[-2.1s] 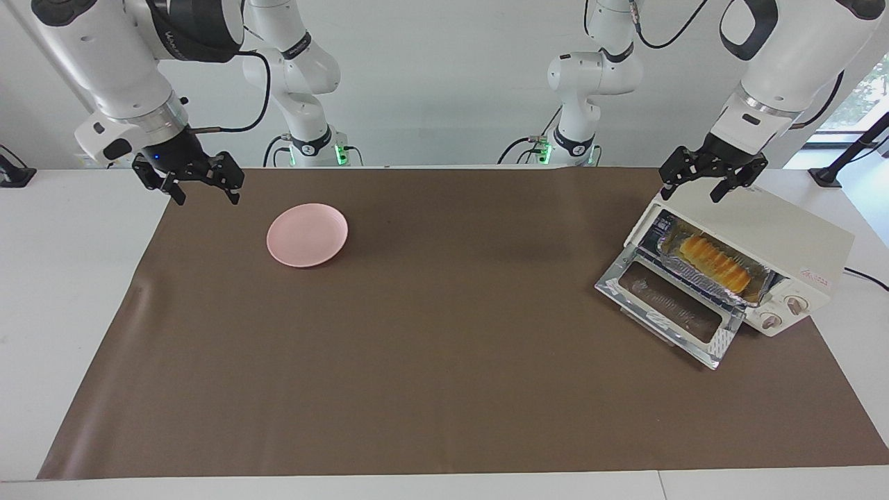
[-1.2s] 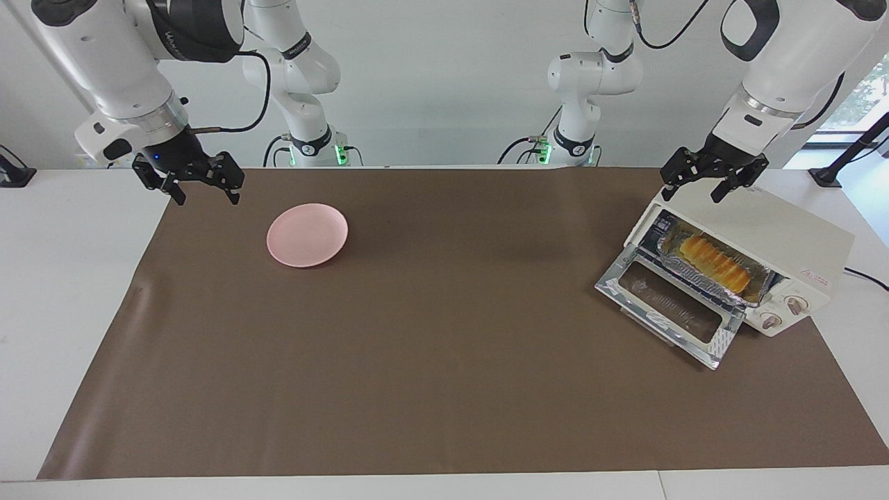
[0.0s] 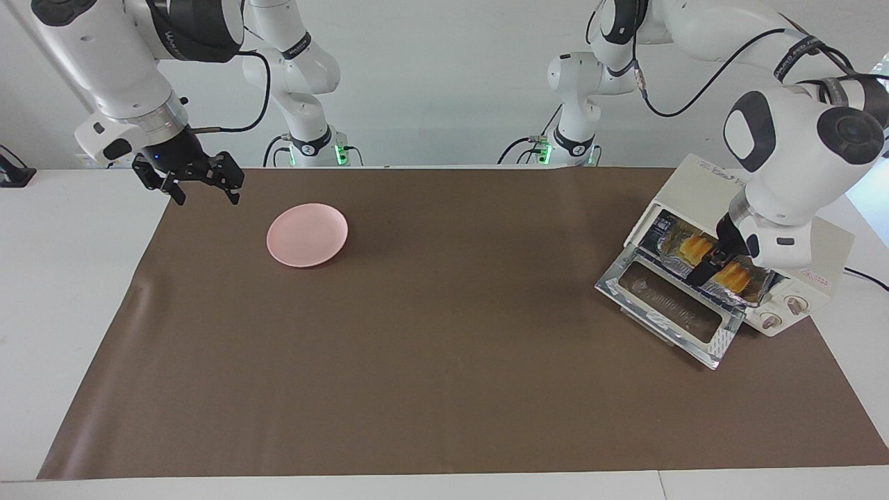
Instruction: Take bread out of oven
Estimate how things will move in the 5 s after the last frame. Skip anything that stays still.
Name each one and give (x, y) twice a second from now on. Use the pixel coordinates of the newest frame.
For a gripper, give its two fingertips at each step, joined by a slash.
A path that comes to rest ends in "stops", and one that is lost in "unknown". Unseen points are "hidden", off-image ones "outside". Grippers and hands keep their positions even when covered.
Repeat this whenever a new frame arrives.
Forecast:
ridged yellow bread loaf: (714, 262) (714, 262) (714, 262) (714, 262) (713, 265) (709, 274) (697, 289) (558, 288) (512, 285) (474, 278) (445, 272)
aluminium foil tray: (711, 265) (711, 265) (711, 265) (711, 265) (711, 267) (707, 274) (695, 286) (562, 287) (516, 281) (475, 274) (444, 267)
robot's left gripper: (696, 286)/(723, 256) (692, 311)/(710, 277) (690, 303)/(707, 270) (686, 305)/(702, 274) (675, 303)/(691, 276) (686, 293)/(687, 292) (622, 305)/(623, 305) (518, 286)/(519, 286) (476, 278)/(477, 278) (441, 267)/(441, 267) (406, 261)/(407, 261)

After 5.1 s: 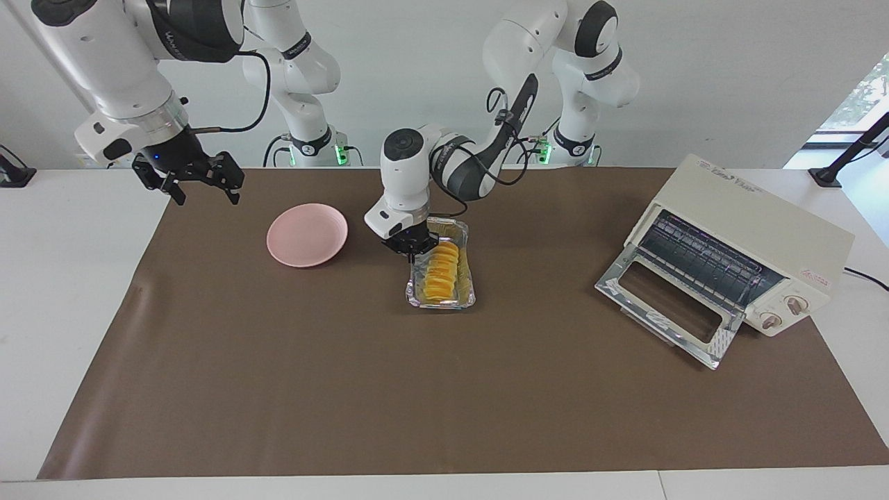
ridged yellow bread loaf: (442, 271) (432, 277) (432, 278) (432, 278) (432, 278) (432, 278) (432, 278) (432, 278) (432, 278) (428, 278) (414, 291)
aluminium foil tray: (440, 267) (428, 271) (426, 272) (426, 272) (426, 272) (426, 272) (426, 272) (426, 272) (426, 272) (424, 273) (412, 285)
robot's left gripper: (405, 262)/(405, 262) (402, 264)/(402, 264) (389, 270)/(416, 270) (466, 267)/(511, 262) (626, 239)/(675, 236) (653, 210)/(698, 205) (673, 186)/(719, 184) (665, 176)/(710, 175) (664, 176)/(709, 175) (669, 181)/(715, 180) (667, 187)/(713, 185)
robot's right gripper: (183, 201)/(234, 200) (183, 200)/(233, 200) (192, 200)/(243, 199) (245, 204)/(295, 199) (318, 233)/(364, 231) (358, 246)/(398, 246) (389, 251)/(427, 253) (385, 262)/(421, 264) (387, 264)/(416, 266) (400, 267)/(401, 267) (366, 285)/(367, 285)

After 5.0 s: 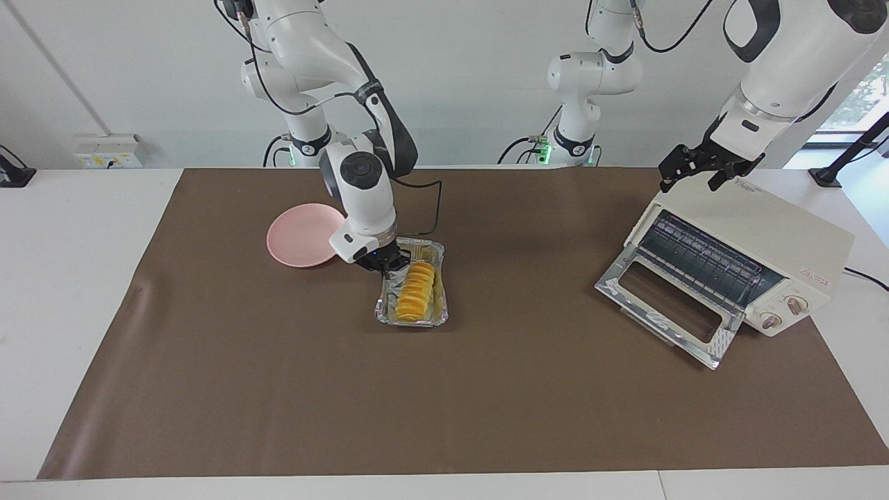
ridged yellow bread loaf: (415, 290) (352, 311) (303, 320) (299, 318) (299, 318) (299, 318) (298, 319) (296, 319) (291, 318) (268, 246) (282, 218)
aluminium foil tray: (413, 285) (347, 304) (294, 313) (289, 312) stops
robot's right gripper: (367, 285)/(368, 285) (293, 307)/(294, 307) (269, 305)/(269, 305) (259, 302)/(280, 301) (268, 297)/(307, 294) (275, 300)/(315, 297) (274, 302)/(312, 301) (289, 305)/(301, 304) (282, 297)/(286, 296) (266, 228)/(269, 227) (281, 202)/(284, 202)

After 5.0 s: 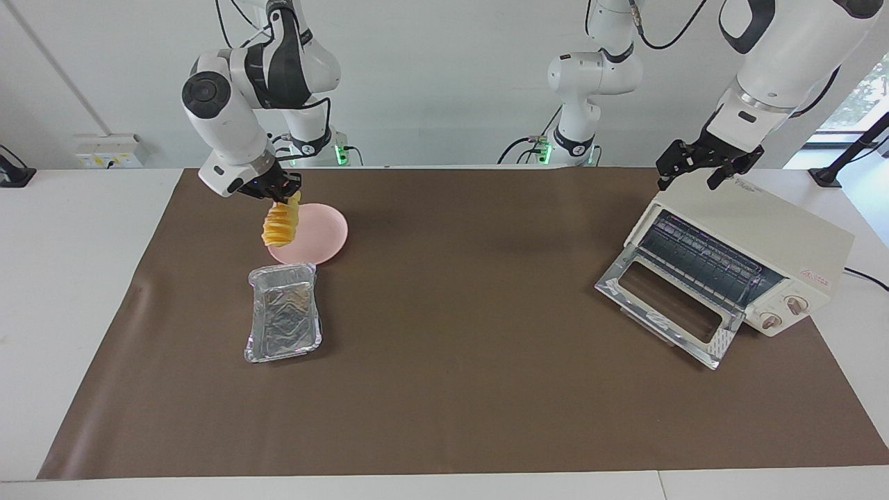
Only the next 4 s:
ridged yellow bread loaf: (282, 218) (302, 226) (309, 230) stops
robot's right gripper: (280, 202)/(283, 202) (304, 210)/(307, 209) (308, 216)/(311, 215) (308, 217)/(311, 217) (304, 221)/(317, 220) (271, 207)/(313, 202) (238, 174)/(287, 170) (203, 182)/(254, 181) (200, 183)/(250, 183)

